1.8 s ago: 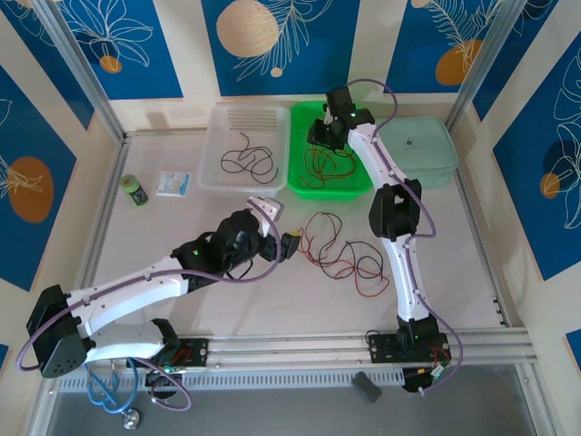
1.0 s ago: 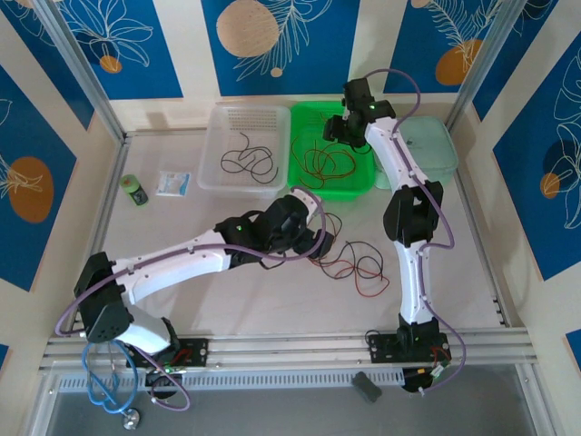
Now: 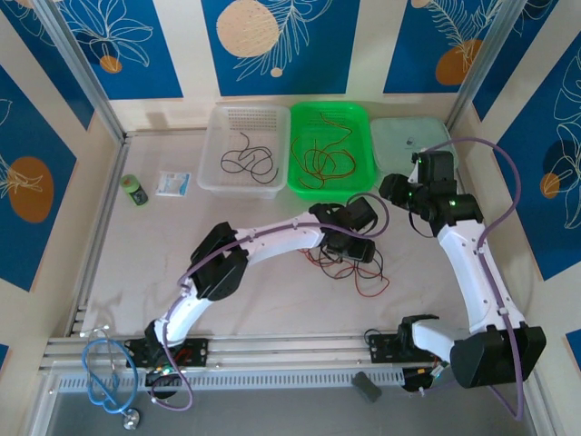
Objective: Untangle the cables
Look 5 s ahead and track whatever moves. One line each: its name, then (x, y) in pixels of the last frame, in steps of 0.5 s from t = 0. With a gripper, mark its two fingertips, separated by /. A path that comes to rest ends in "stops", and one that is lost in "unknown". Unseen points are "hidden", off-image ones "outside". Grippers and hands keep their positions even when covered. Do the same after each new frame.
black cable: (338, 242) (338, 242) (338, 239) (336, 235) (334, 232) (332, 229) (331, 226) (329, 223) (328, 220) (328, 220) (321, 211)
red cable: (353, 272) (353, 272) (351, 269) (349, 267) (347, 264) (346, 261) (346, 260) (346, 259) stops
robot's left gripper: (346, 252)/(366, 257) (347, 257)/(360, 260) (353, 245)/(353, 245) (355, 210)/(355, 210) (350, 208)/(350, 208) (350, 207)/(350, 207) (350, 201)/(350, 201) (347, 198)/(347, 198) (345, 195)/(345, 195) (344, 194)/(344, 194) (328, 179)/(328, 179)
robot's right gripper: (388, 187)/(402, 193) (384, 196)/(395, 201) (383, 205)/(393, 210) (367, 226)/(376, 231) (343, 237)/(348, 245) (342, 245)/(344, 267) (331, 243)/(332, 264) (334, 249)/(334, 257) (339, 238)/(339, 255) (322, 244)/(323, 251) (333, 247)/(333, 247)

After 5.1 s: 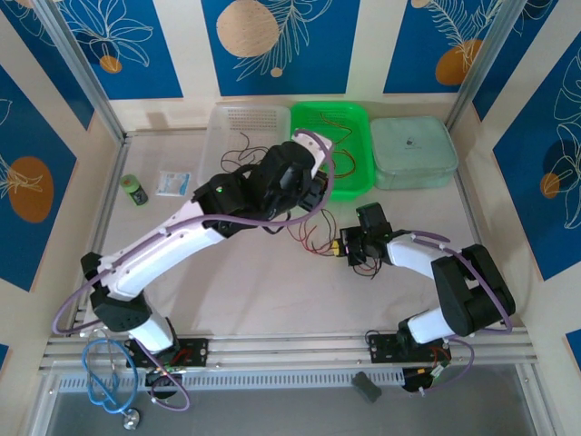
black cable: (320, 209) (286, 178) (251, 147) (241, 133) (243, 140) (245, 155) (246, 164) stops
red cable: (313, 230) (313, 229) (313, 228) (313, 228) (313, 228) (313, 228) (313, 228) (314, 228) (320, 230) (329, 233) (330, 233)
red cable: (348, 254) (350, 254) (353, 254) (356, 254) (358, 253) stops
robot's left gripper: (320, 173)/(320, 173) (280, 139)/(280, 139) (219, 84)/(219, 84) (222, 68)/(222, 68) (240, 74)/(240, 74) (259, 126)/(260, 126) (256, 152)/(284, 157) (239, 134)/(272, 139) (244, 199)/(273, 203) (300, 242)/(319, 242) (317, 241)/(325, 241)
robot's right gripper: (336, 247)/(337, 248) (347, 251)/(347, 251) (349, 251)/(349, 251) (348, 249)/(353, 256) (353, 241)/(369, 257) (352, 234)/(372, 246) (310, 237)/(329, 238) (300, 224)/(310, 224) (325, 233)/(325, 233) (324, 234)/(324, 234) (331, 228)/(331, 228)

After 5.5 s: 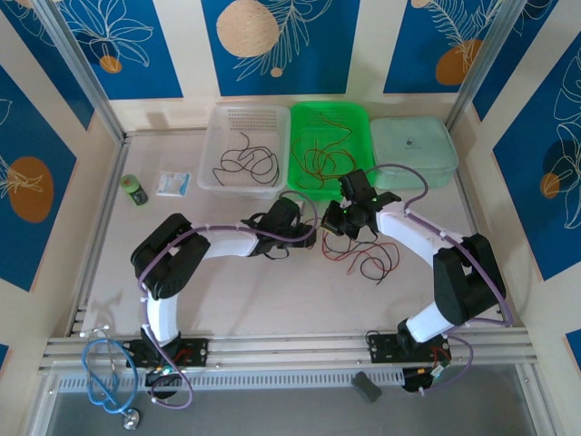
red cable: (330, 233) (329, 229) (333, 231) (326, 219) (319, 203) (327, 168) (324, 134) (323, 140) (323, 148) (321, 153) (320, 156)
robot's left gripper: (304, 235)/(313, 236) (298, 227)/(298, 227) (256, 206)/(265, 208) (236, 207)/(250, 211) (252, 215)/(278, 231) (259, 214)/(284, 231) (256, 216)/(282, 233) (246, 217)/(275, 235) (249, 221)/(277, 237) (285, 228)/(307, 247) (342, 256)/(357, 273)
robot's right gripper: (326, 227)/(326, 227) (339, 219)/(339, 219) (353, 215)/(353, 216) (339, 204)/(340, 204) (337, 190)/(337, 190) (351, 141)/(351, 141) (352, 97)/(352, 97) (343, 97)/(344, 98) (330, 140)/(339, 146) (343, 135)/(357, 140) (392, 168)/(402, 173)

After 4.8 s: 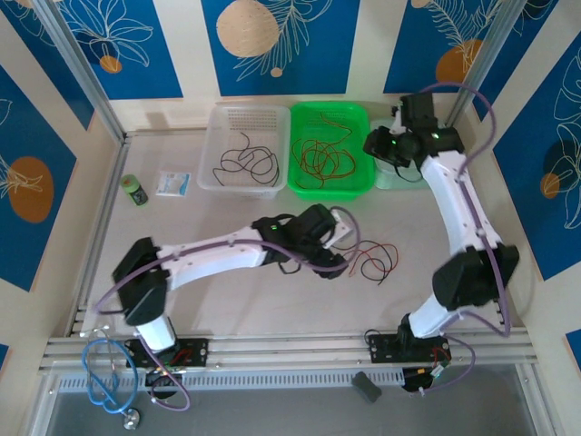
red cable: (362, 254) (362, 254) (362, 254) (361, 251) (356, 242) (332, 228) (329, 232) (330, 235) (331, 239) (330, 241) (322, 228)
black cable: (367, 258) (367, 258) (367, 258) (367, 258) (367, 255) (331, 249) (333, 256) (333, 260) (333, 264) (332, 265) (321, 248)
robot's left gripper: (324, 245)/(341, 265) (347, 265)/(361, 279) (342, 266)/(354, 278) (348, 269)/(348, 269) (341, 248)/(341, 248) (321, 224)/(321, 224) (312, 226)/(312, 226) (311, 234)/(311, 234) (314, 231)/(314, 231) (314, 230)/(314, 230) (278, 221)/(278, 221)
robot's right gripper: (370, 147)/(382, 152) (405, 188)/(414, 193) (402, 196)/(410, 201) (402, 196)/(409, 201) (398, 205)/(406, 210) (353, 220)/(360, 224) (329, 189)/(339, 197) (315, 198)/(326, 207) (307, 211)/(319, 218) (306, 219)/(311, 222) (337, 197)/(337, 197)

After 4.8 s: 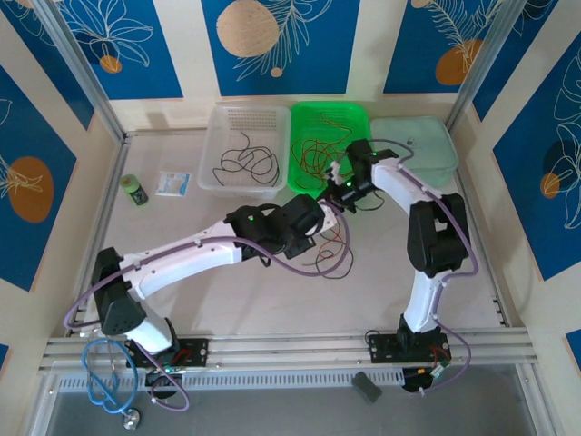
red cable: (328, 236) (313, 216) (309, 217) (296, 214) (308, 196) (336, 159) (338, 137) (338, 148) (339, 166) (340, 184) (343, 140)
black cable: (330, 260) (307, 231) (271, 284) (257, 305) stops
robot's left gripper: (301, 226)/(301, 226) (228, 210)/(228, 210) (211, 210)/(211, 210) (220, 198)/(220, 198) (274, 150)/(274, 150) (304, 111)/(304, 111) (314, 66)/(314, 66) (328, 44)/(328, 44) (328, 64)/(328, 64) (322, 125)/(322, 125) (319, 24)/(319, 24)
robot's right gripper: (316, 214)/(316, 214) (371, 205)/(372, 206) (390, 217)/(390, 217) (382, 231)/(384, 235) (377, 232)/(388, 246) (381, 231)/(393, 245) (383, 230)/(395, 244) (383, 232)/(395, 246) stops

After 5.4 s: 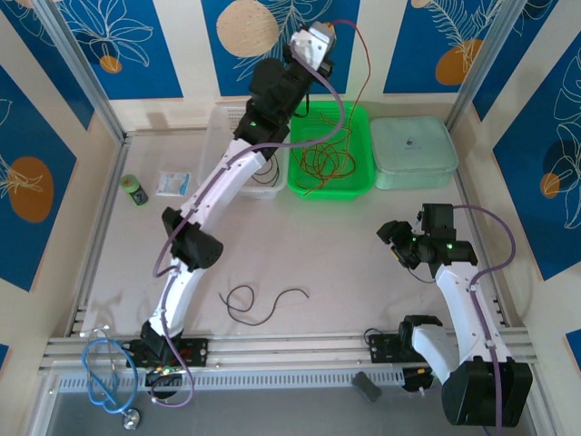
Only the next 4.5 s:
red cable: (346, 104) (341, 121) (334, 153) stops
black cable: (257, 305) (257, 305) (257, 305) (257, 305) (257, 305) (257, 305) (257, 305) (257, 305) (267, 259) (277, 229)
robot's left gripper: (327, 26)/(327, 26) (318, 38)/(318, 38) (323, 151)/(323, 151) (311, 151)/(335, 164) (264, 117)/(299, 130) (163, 171)/(203, 169) (118, 204)/(161, 193) (116, 210)/(159, 199) (151, 213)/(189, 207) (222, 214)/(248, 220)
robot's right gripper: (382, 235)/(393, 249) (382, 236)/(393, 250) (379, 239)/(390, 252) (368, 241)/(381, 253) (314, 252)/(333, 254) (234, 292)/(246, 278) (220, 306)/(229, 292) (221, 301)/(223, 297) (239, 252)/(239, 251) (263, 194)/(264, 194)

